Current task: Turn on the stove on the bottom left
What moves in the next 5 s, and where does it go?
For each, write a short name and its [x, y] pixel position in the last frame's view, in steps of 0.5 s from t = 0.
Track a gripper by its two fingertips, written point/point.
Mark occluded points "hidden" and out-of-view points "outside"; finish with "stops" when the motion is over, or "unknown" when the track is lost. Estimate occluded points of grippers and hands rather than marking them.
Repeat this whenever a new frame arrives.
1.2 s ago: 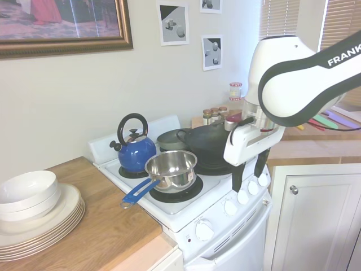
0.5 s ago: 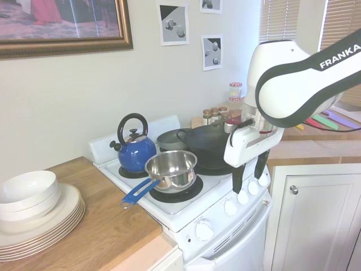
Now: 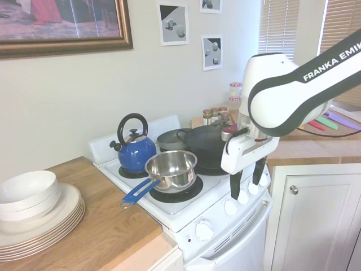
gripper: [255, 184]/[238, 195] [254, 185]/[236, 195] [248, 187]/[231, 196] [246, 188]/[231, 197] [242, 189]/[234, 194] [238, 193]/[237, 194] [236, 197]/[236, 197] [234, 200]/[234, 200] [233, 200]/[233, 200] [231, 201]/[231, 201] [230, 202]/[230, 202]

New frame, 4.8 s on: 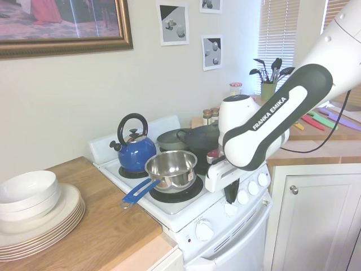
gripper: [230, 201]/[230, 201] [228, 203]/[228, 203] [228, 206]/[228, 206] [229, 212]/[229, 212] [231, 215]/[231, 215] [230, 216]/[230, 216] [224, 217]/[224, 217] [237, 211]/[237, 211] [242, 210]/[242, 210] [244, 207]/[239, 210] [247, 205]/[234, 213]

